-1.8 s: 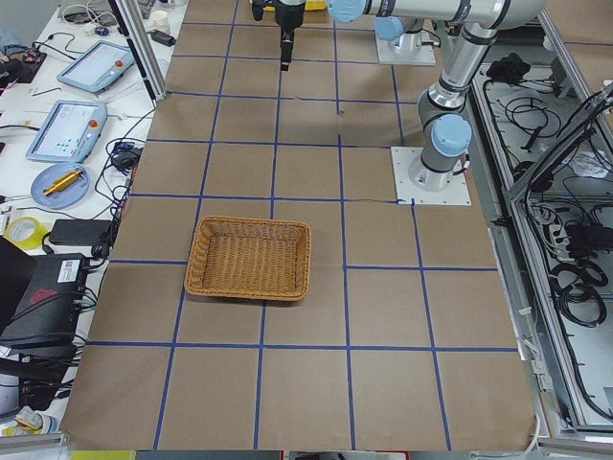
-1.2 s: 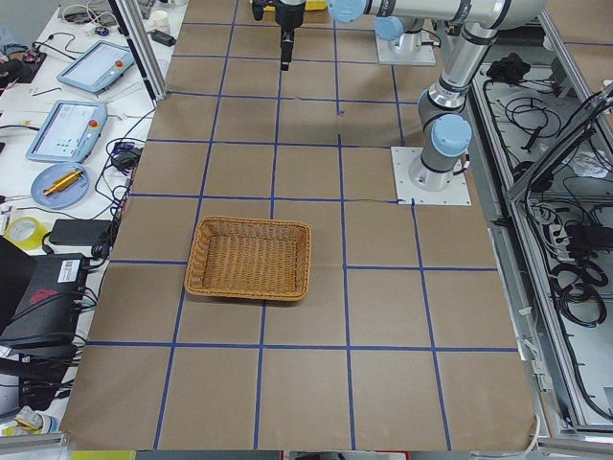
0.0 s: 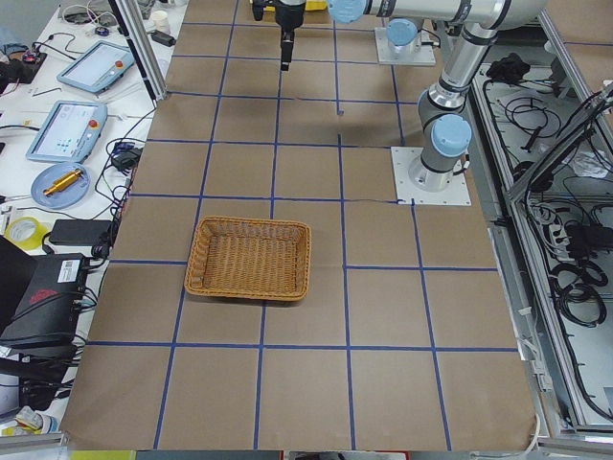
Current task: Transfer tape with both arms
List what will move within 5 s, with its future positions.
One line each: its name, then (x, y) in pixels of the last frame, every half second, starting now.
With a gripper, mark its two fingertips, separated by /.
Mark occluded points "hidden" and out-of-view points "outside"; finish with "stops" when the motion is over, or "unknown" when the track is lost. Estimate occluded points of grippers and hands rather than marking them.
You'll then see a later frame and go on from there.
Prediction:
yellow tape roll: hidden hidden (253, 72) (253, 81) (253, 92) stops
robot's left gripper: (284, 71)/(285, 51) (284, 71)/(285, 51) (284, 71)/(285, 51) (284, 71)/(285, 51) (284, 71)/(285, 51) (284, 71)/(285, 51) (283, 71)/(284, 51) (264, 70)/(264, 50) (247, 79)/(247, 60) (248, 94)/(249, 76) (252, 100)/(253, 86)
robot's right gripper: outside (252, 32)/(255, 30) (243, 70)/(247, 68) (242, 86)/(246, 84) (243, 96)/(247, 94) (235, 86)/(249, 79) (232, 29)/(247, 20) outside outside outside outside

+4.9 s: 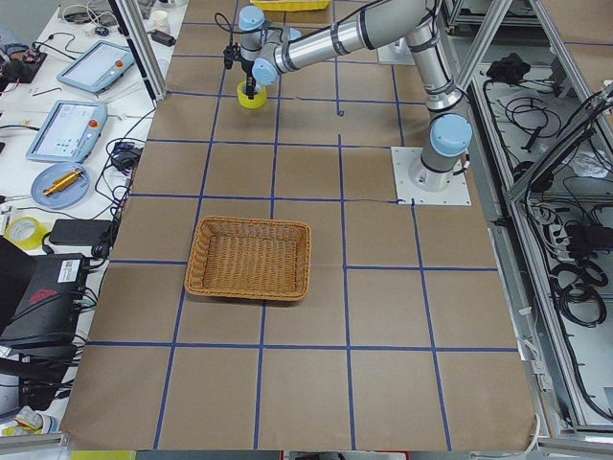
yellow tape roll: (251, 94) (251, 94) (248, 101) (244, 109) (241, 117) (246, 166) (251, 216) (252, 244) (252, 250) stops
robot's left gripper: (252, 100)/(253, 84) (253, 103)/(254, 94) (252, 101)/(253, 96) (243, 99)/(243, 95) (234, 127)/(236, 122) (237, 181)/(240, 176) (240, 233)/(243, 227) (242, 261)/(245, 255) (241, 267)/(247, 255) (226, 234)/(239, 210) (237, 147)/(244, 125)

